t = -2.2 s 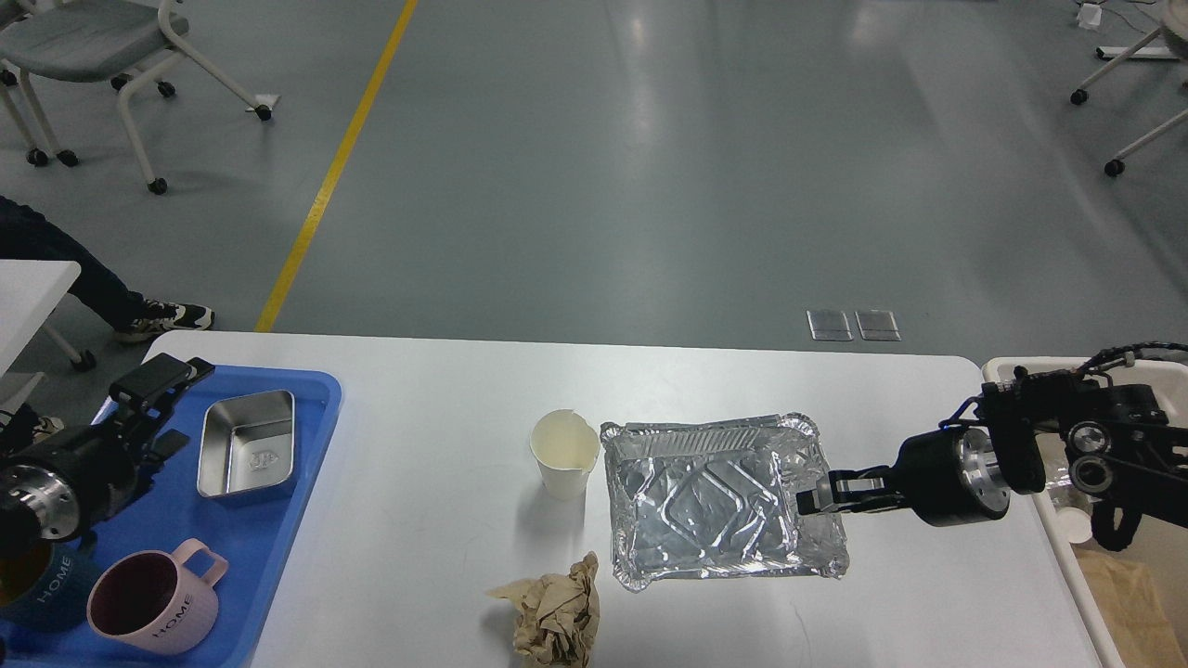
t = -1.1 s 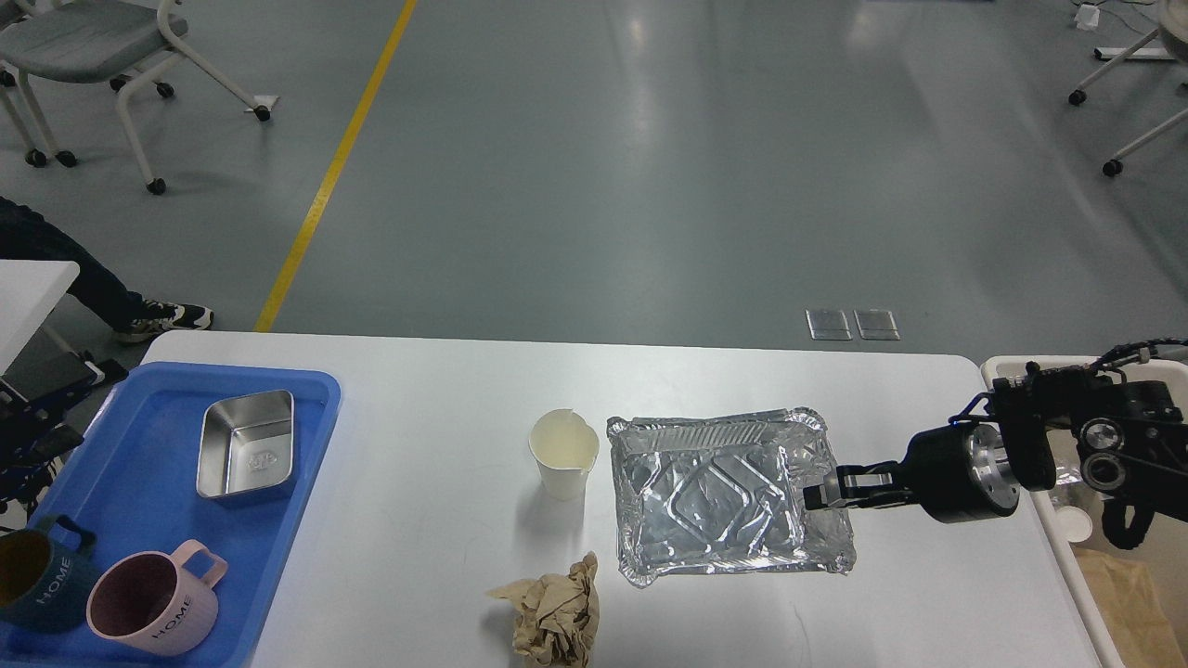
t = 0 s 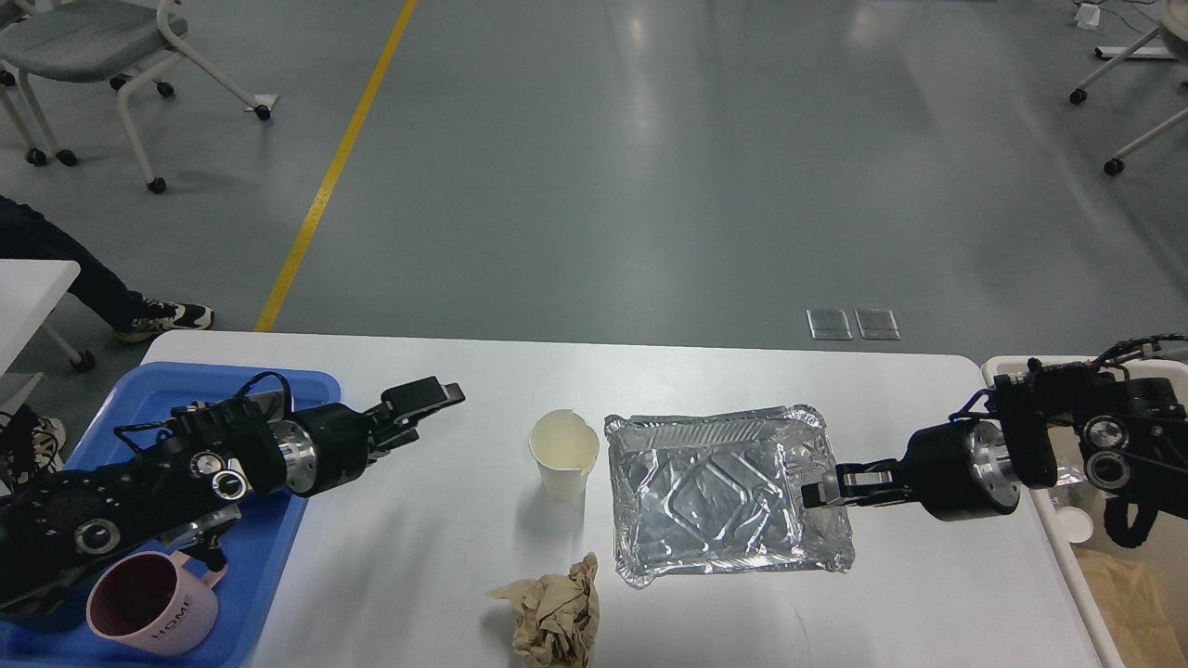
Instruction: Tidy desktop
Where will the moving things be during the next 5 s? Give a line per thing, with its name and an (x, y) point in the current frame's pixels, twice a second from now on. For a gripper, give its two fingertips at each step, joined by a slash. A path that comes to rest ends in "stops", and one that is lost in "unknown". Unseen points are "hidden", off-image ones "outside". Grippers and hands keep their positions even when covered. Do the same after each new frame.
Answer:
aluminium foil tray: (728, 494) (728, 492) (731, 492) (731, 492) (730, 497) (728, 503) (723, 526) (694, 529) stops
white paper cup: (564, 455) (564, 455) (564, 455) (566, 462) (502, 426) (412, 371) (483, 285) (675, 354) (714, 464) (737, 480) (753, 512)
robot's left gripper: (462, 391)/(419, 427) (541, 430)/(493, 455) (555, 455)/(526, 470) (540, 465)/(540, 465) (511, 466)/(511, 466) (362, 382)/(361, 382) (469, 258)/(468, 258) (662, 349)/(659, 349) (680, 441)/(674, 440) (736, 455)/(703, 452) (742, 423)/(699, 424)
robot's right gripper: (795, 493)/(795, 493) (795, 492)/(795, 492) (798, 492)/(798, 492) (798, 492)/(798, 492) (798, 491)/(798, 491) (796, 502)/(796, 502) (788, 523)/(788, 523) (762, 519)/(762, 519) stops

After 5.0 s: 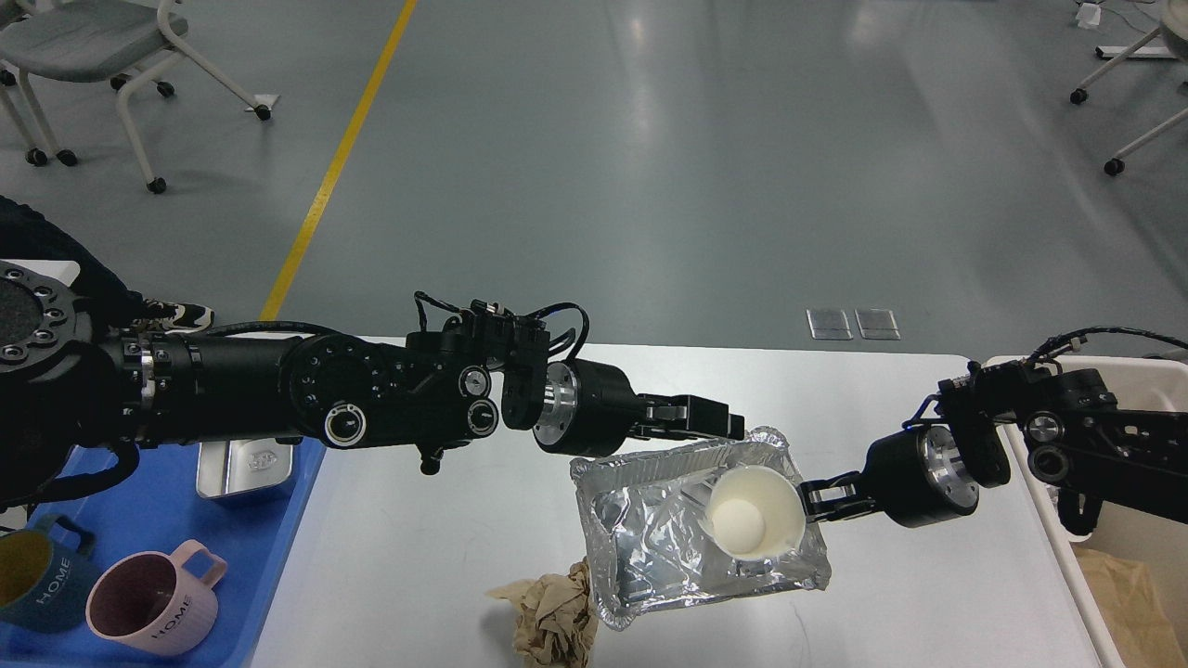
white paper cup: (754, 512) (716, 550) (698, 560) (700, 560) (704, 559) (704, 558) (704, 555) (704, 554) (704, 552) (703, 547) (702, 542)
robot's left gripper: (741, 422)/(699, 424) (727, 384)/(685, 390) (558, 346)/(523, 362) (309, 398)/(277, 427) (173, 364)/(150, 405) (69, 369)/(55, 418) (309, 393)/(278, 439) (460, 470)/(419, 513) (522, 552)/(473, 582) (567, 607)/(515, 622) (565, 630)/(538, 633)

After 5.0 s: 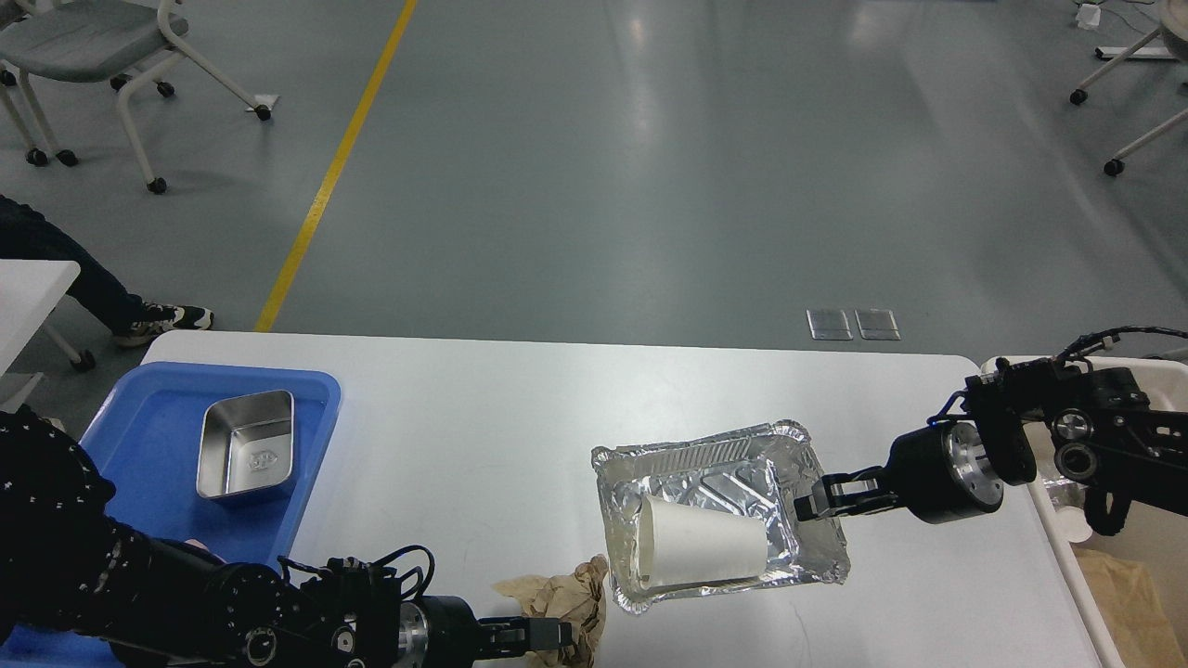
crumpled brown paper: (559, 614) (564, 603) (482, 555) (334, 446) (424, 314) (657, 321) (762, 409) (723, 431) (730, 454) (746, 459) (754, 468)
robot's left gripper: (565, 630)/(537, 633) (560, 620)/(560, 620) (465, 565)/(463, 565) (327, 467)/(324, 469) (417, 292)/(413, 294) (696, 345)/(691, 345) (757, 425)/(751, 424) (719, 448)/(713, 448) (733, 475)/(705, 471) (753, 461)/(690, 454) (725, 437)/(659, 436)

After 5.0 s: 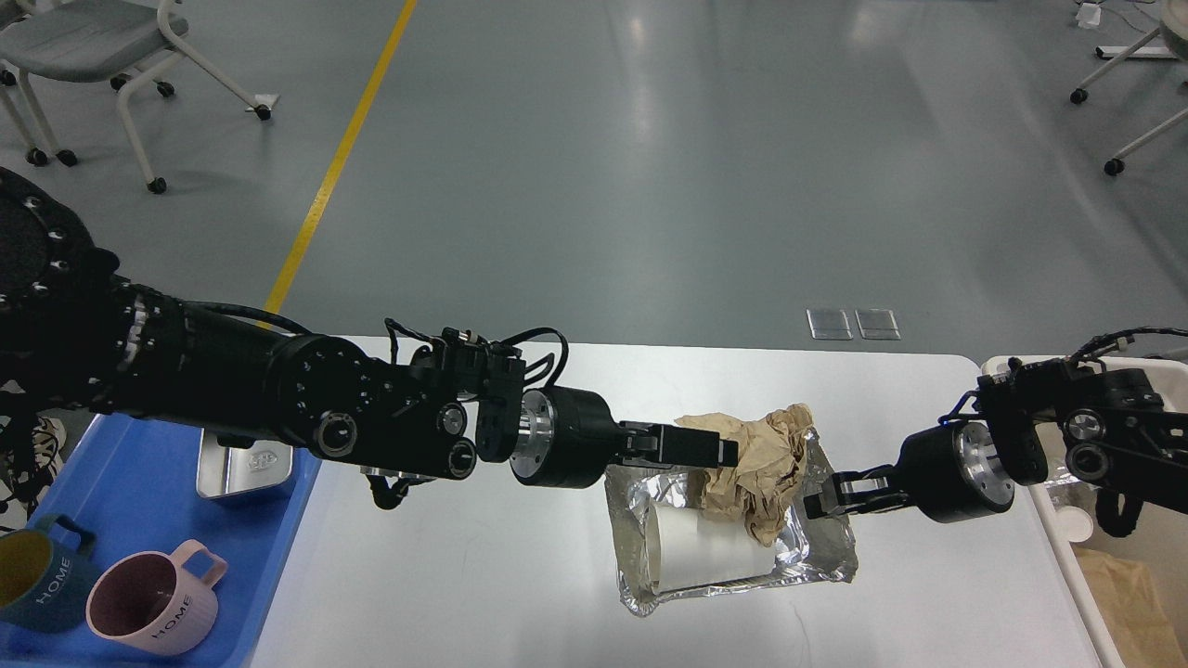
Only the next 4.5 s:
aluminium foil tray: (728, 516) (729, 519) (801, 499) (938, 456) (1075, 413) (1134, 466) (1121, 581) (1110, 581) hidden hidden
white paper cup: (709, 544) (712, 547) (780, 520) (906, 466) (1033, 412) (1104, 461) (1091, 579) hidden hidden hidden
crumpled brown paper: (754, 468) (755, 469) (831, 458) (980, 430) (1130, 403) (1175, 462) (1149, 585) (1136, 592) hidden hidden
robot's left gripper: (728, 439)/(662, 438) (549, 238)/(508, 285) (339, 190)/(367, 263) (276, 243)/(326, 305) (233, 277)/(299, 326) (221, 321)/(291, 365) (228, 319)/(297, 363) (171, 315)/(241, 359) (153, 306)/(225, 351) (139, 331)/(224, 360)
robot's right gripper: (799, 508)/(799, 508) (799, 508)/(799, 508) (857, 506)/(857, 506) (956, 481)/(956, 481) (1131, 477)/(1131, 477) outside outside outside (1070, 179)/(1049, 249) (944, 156)/(866, 201)

